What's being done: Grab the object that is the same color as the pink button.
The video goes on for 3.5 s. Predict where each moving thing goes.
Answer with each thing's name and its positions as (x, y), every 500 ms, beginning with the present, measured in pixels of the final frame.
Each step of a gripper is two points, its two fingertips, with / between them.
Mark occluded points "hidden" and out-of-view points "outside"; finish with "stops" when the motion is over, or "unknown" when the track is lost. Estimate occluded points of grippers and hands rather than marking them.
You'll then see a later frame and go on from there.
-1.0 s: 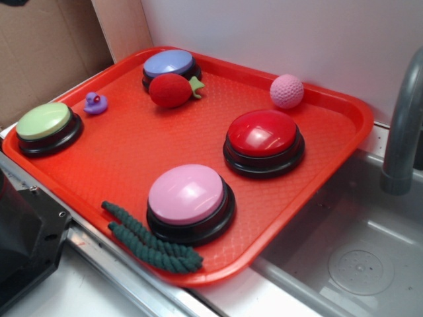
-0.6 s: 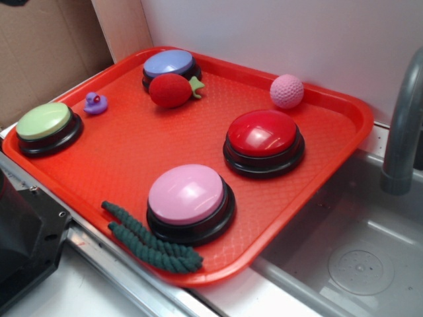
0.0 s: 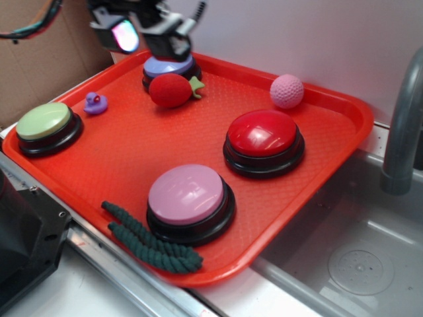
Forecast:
pink golf ball: (287, 91) (287, 91) (287, 91) (287, 91) (286, 87) (259, 66) (232, 44) (205, 22)
robot's right gripper: (136, 53)/(176, 59) (196, 68)/(239, 76) (217, 74)/(261, 81) (270, 100)/(311, 108) (279, 93)/(318, 105) (281, 100)/(312, 112) (276, 86)/(300, 94) (206, 34)/(232, 39)

